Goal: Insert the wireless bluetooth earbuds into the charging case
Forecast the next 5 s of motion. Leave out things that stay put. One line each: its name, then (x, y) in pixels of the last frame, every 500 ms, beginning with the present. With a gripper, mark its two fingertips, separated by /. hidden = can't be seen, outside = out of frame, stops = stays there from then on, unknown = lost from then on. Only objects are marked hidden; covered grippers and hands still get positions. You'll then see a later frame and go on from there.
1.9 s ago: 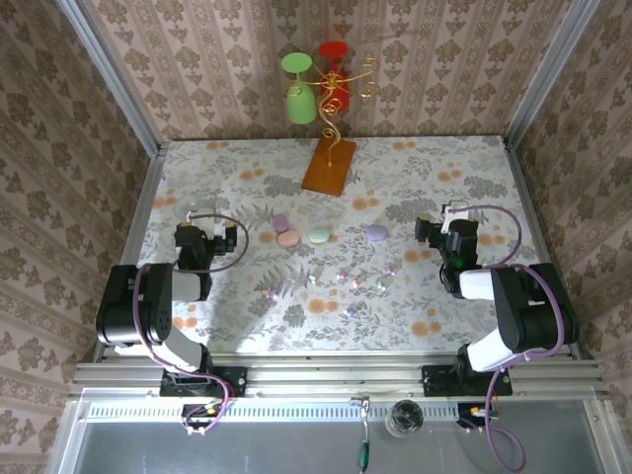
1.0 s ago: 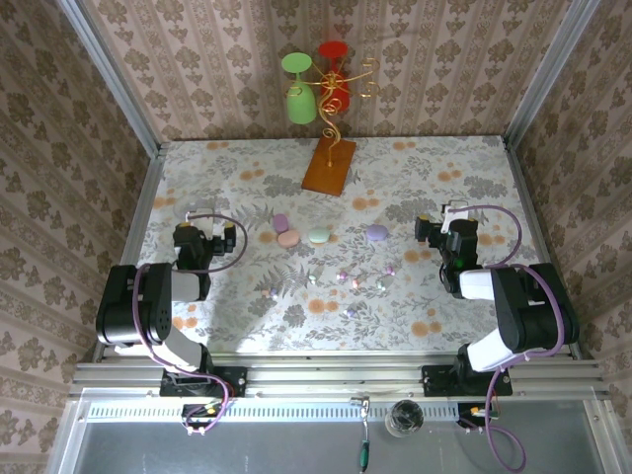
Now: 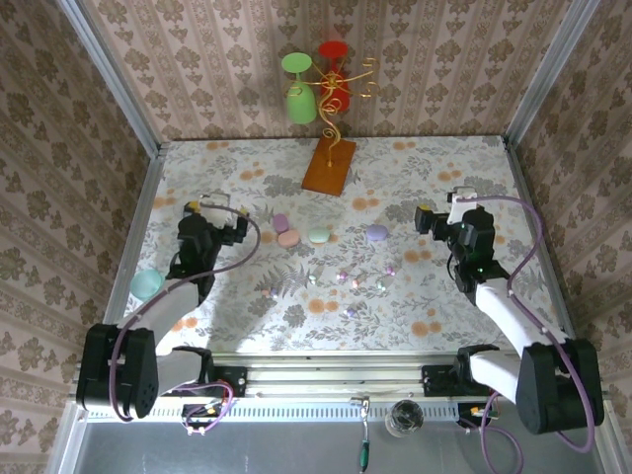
pink charging case: (288, 238) (288, 238) (288, 238) hidden hidden (291, 237) (306, 237) (322, 238) (332, 236) (333, 225) (330, 215)
purple charging case: (280, 223) (280, 223) hidden hidden hidden hidden hidden hidden hidden (278, 209) (278, 209)
robot's left gripper: (203, 203)/(240, 210) (271, 210)/(291, 237) (282, 231)/(295, 251) (284, 229)/(295, 247) (284, 241)/(291, 251) (286, 241)/(291, 250) (316, 237)/(318, 248) (325, 240)/(327, 251) (324, 238)/(326, 255) (317, 215)/(327, 249) (320, 205)/(328, 237)
robot's right gripper: (423, 206)/(460, 204) (376, 228)/(404, 222) (355, 241)/(380, 234) (354, 241)/(379, 235) (354, 243)/(379, 238) (355, 231)/(380, 232) (345, 232)/(356, 240) (331, 239)/(339, 246) (330, 242)/(334, 245) (342, 225)/(344, 228) (337, 216)/(336, 220)

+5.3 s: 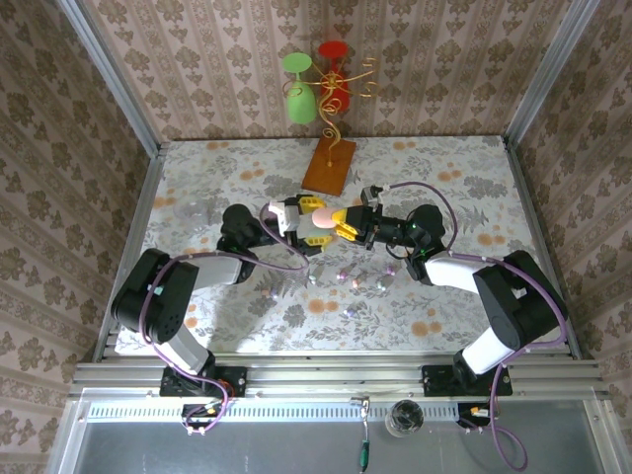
pink charging case: (325, 217) (324, 220) (323, 222) (320, 232) (318, 240) (318, 242) (317, 246) (318, 247) (321, 246) (324, 237) (322, 240)
robot's left gripper: (326, 206)/(331, 236) (329, 212)/(332, 229) (329, 215)/(331, 228) (323, 233)/(324, 245) (322, 241)/(323, 253) (322, 240)/(323, 252) (323, 246)/(323, 258) (324, 249)/(323, 262) (326, 247)/(325, 262) (327, 239)/(326, 264) (327, 239)/(327, 261)
robot's right gripper: (333, 217)/(332, 222) (333, 217)/(332, 222) (338, 208)/(335, 222) (345, 223)/(362, 214) (327, 254)/(344, 224) (326, 246)/(346, 220) (327, 233)/(348, 209) (323, 238)/(333, 223) (327, 234)/(327, 233) (330, 225)/(331, 224) (327, 229)/(328, 227)

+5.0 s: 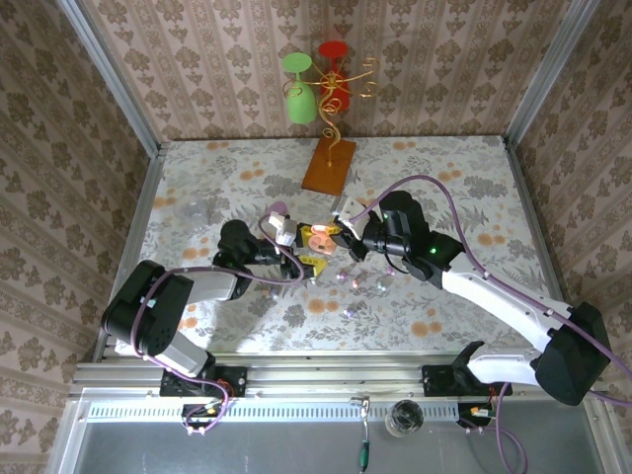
pink charging case: (322, 240) (322, 242) (323, 241) (317, 236) (306, 229) (302, 227) (300, 230) stops
robot's left gripper: (327, 239)/(327, 261) (327, 241)/(327, 260) (327, 244)/(327, 257) (324, 239)/(324, 251) (309, 230)/(311, 241) (306, 231)/(308, 242) stops
robot's right gripper: (327, 229)/(328, 227) (327, 230)/(328, 229) (327, 231)/(327, 229) (330, 238)/(343, 217) (363, 233)/(381, 229) (342, 264)/(358, 263) (340, 272)/(355, 271) (346, 288)/(360, 286) (346, 287)/(358, 286) (346, 283)/(356, 284) (346, 284)/(351, 284)

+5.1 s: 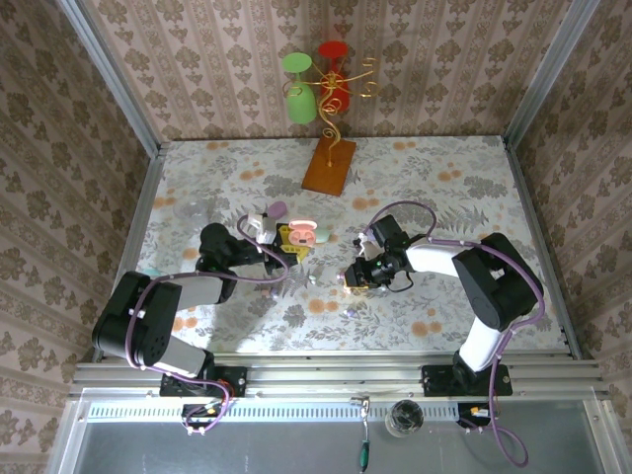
pink charging case: (302, 233) (302, 233) (302, 233) (306, 232) (314, 233) (321, 240) (322, 240) (320, 238) (301, 222) (271, 198) (252, 186)
pink earbud: (348, 289) (349, 288) (352, 286) hidden hidden (328, 243) (326, 244) (325, 243) (305, 226) (277, 203) (259, 190)
robot's left gripper: (306, 235)/(308, 247) (306, 235)/(308, 247) (306, 234)/(308, 246) (310, 233)/(313, 245) (318, 235)/(320, 247) (326, 244)/(326, 256) (326, 243)/(326, 255) (325, 243)/(326, 255) (304, 222)/(307, 234) (274, 199)/(279, 210) (250, 185)/(257, 194)
robot's right gripper: (345, 284)/(351, 285) (343, 287)/(349, 287) (354, 274)/(357, 273) (381, 258)/(385, 258) (364, 248)/(368, 247) (332, 238)/(334, 236) (329, 244)/(331, 242) (325, 248)/(332, 240) (338, 240)/(351, 232) (301, 257)/(313, 253) (267, 278)/(278, 274)

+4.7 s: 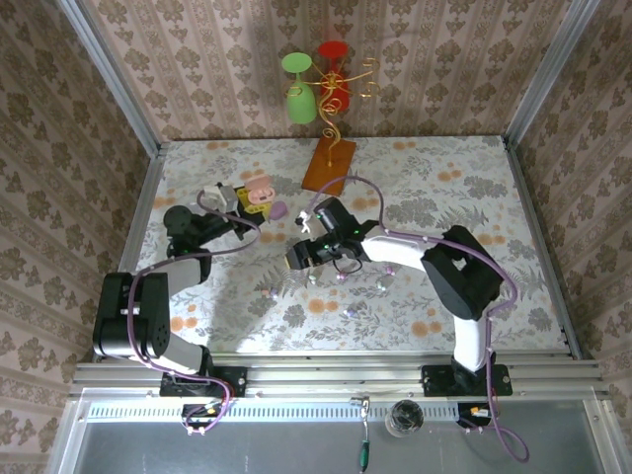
pink charging case: (260, 190) (248, 183) (243, 181) (243, 181) (243, 181) (242, 181) (243, 185) (267, 199) (290, 213) (302, 221) (305, 223)
pink earbud: (267, 194) (255, 187) (250, 185) (250, 185) (250, 185) (249, 185) (251, 189) (273, 203) (295, 216) hidden hidden
robot's left gripper: (264, 192)/(270, 202) (248, 184)/(255, 193) (247, 183)/(255, 193) (248, 183)/(255, 193) (247, 183)/(255, 192) (246, 183)/(254, 193) (245, 185)/(253, 194) (268, 203)/(277, 212) (291, 217)/(298, 227) (304, 223)/(312, 234) (304, 223)/(312, 233)
robot's right gripper: (287, 262)/(299, 259) (260, 284)/(270, 280) (260, 293)/(268, 288) (263, 296)/(269, 293) (262, 296)/(268, 293) (262, 295)/(266, 293) (283, 273)/(287, 272) (319, 240)/(323, 239) (325, 224)/(329, 223) (302, 221)/(307, 220) (300, 225)/(305, 224)

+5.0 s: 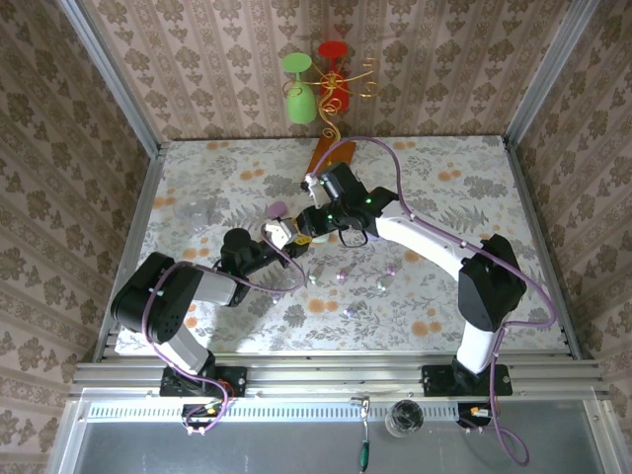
pink charging case: (305, 223) (305, 224) (304, 228) (306, 230) (310, 222) (313, 217) (318, 214) (328, 209) (333, 211) stops
robot's left gripper: (304, 224)/(312, 233) (303, 223)/(311, 233) (304, 226)/(311, 237) (307, 228)/(314, 238) (311, 223)/(317, 233) (318, 216)/(323, 226) (315, 209)/(326, 229) (290, 204)/(311, 234) (289, 218)/(308, 247) (290, 216)/(307, 247) (300, 215)/(308, 244)
robot's right gripper: (299, 226)/(304, 224) (301, 228)/(311, 224) (306, 209)/(313, 206) (302, 215)/(310, 213) (320, 212)/(335, 215) (313, 210)/(317, 218) (317, 210)/(318, 214) (334, 203)/(338, 207) (334, 203)/(339, 207) (338, 204)/(351, 210) (350, 201)/(366, 206)

